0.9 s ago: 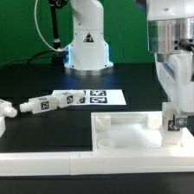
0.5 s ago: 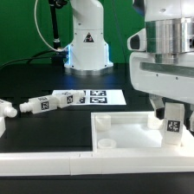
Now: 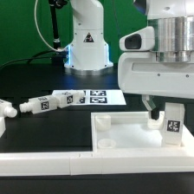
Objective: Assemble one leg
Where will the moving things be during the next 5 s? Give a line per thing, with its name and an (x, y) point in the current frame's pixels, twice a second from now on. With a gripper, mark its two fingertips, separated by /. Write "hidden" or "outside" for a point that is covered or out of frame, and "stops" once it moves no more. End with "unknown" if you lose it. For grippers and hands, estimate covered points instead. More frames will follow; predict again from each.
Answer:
gripper: (159, 119)/outside (161, 121)/(192, 123) (165, 121)/(179, 125) (171, 119)/(174, 125) (163, 116)/(189, 125) (157, 115)/(192, 120) (159, 118)/(187, 120) (166, 118)/(180, 121) (176, 117)/(177, 124) (171, 115)/(179, 127) (166, 116)/(192, 127)

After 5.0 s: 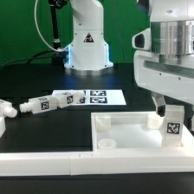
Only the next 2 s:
white square tabletop: (141, 134) (141, 134) (141, 133) (141, 132) (139, 130)
gripper: (166, 116)/(192, 127) (162, 117)/outside (167, 118)/(184, 122) (168, 117)/(178, 124) (172, 117)/(172, 124)

